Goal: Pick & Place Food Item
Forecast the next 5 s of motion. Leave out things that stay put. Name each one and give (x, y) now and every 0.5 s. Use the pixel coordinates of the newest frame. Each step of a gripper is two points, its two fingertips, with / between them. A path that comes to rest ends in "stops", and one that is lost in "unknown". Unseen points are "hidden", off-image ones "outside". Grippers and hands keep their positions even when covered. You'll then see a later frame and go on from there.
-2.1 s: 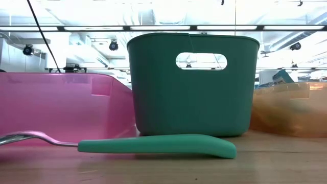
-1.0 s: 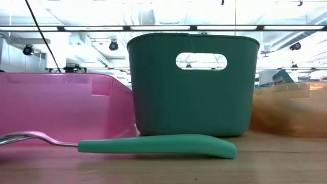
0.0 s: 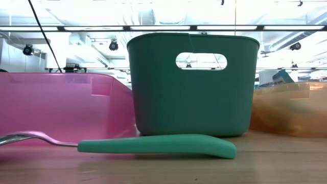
grey-handled metal utensil: hidden hidden hidden hidden hidden hidden hidden (87, 23) (72, 45) (57, 68) hidden
robot's left gripper: outside outside outside outside outside outside outside outside (80, 54)/(80, 54) (63, 77)/(63, 77) (69, 93)/(69, 93)

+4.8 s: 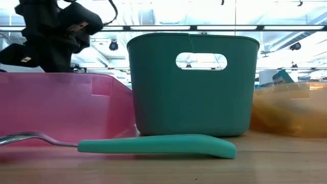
robot's left gripper: (65, 86)/(65, 86) (72, 96)/(72, 96) (86, 114)/(86, 114) (86, 118)/(86, 118) (83, 120)/(86, 120) (79, 121)/(89, 119) (76, 91)/(91, 81) (68, 75)/(82, 70) (71, 99)/(85, 94) (75, 115)/(88, 108) (78, 120)/(89, 113)

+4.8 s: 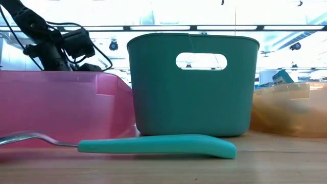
instant ramen packet: hidden hidden hidden hidden (123, 47) (131, 28) (140, 6) hidden hidden hidden hidden
robot's left gripper: (78, 120)/(90, 112) (85, 116)/(90, 112) (91, 108)/(92, 108) (99, 78)/(99, 78) (111, 41)/(111, 41) (120, 16)/(120, 16) outside outside outside outside outside

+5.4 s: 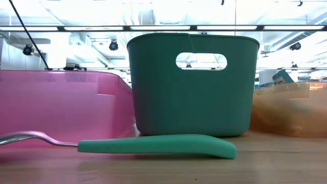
instant ramen packet: hidden hidden hidden hidden (273, 13) (287, 29) (306, 49) (317, 65) (316, 74) (319, 84) (321, 89)
robot's right gripper: outside outside outside outside outside (325, 7)/(325, 7) outside (326, 49)/(326, 49) (306, 60)/(306, 60) (315, 76)/(315, 76) outside

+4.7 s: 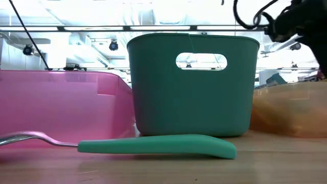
robot's left gripper: outside outside outside outside outside outside (114, 30)/(124, 11) (113, 52)/(120, 40) (111, 81)/(110, 79) (115, 102)/(113, 104) (117, 113)/(113, 115)
robot's right gripper: outside outside outside outside (318, 64)/outside (302, 36)/(317, 43) outside/(281, 12) outside/(293, 6) outside/(304, 1) outside outside

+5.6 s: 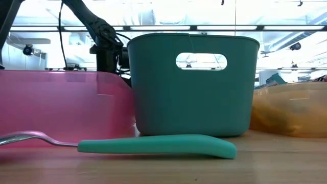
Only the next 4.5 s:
slim metal spoon: hidden hidden hidden (96, 53) (84, 62) hidden hidden hidden hidden hidden
robot's left gripper: (111, 119)/(109, 121) (111, 119)/(111, 119) (106, 95)/(106, 95) (92, 60)/(92, 60) (85, 64)/(85, 64) (78, 88)/(78, 88) (86, 101)/(86, 101) (85, 108)/(85, 108) (82, 114)/(82, 114) (75, 115)/(75, 115)

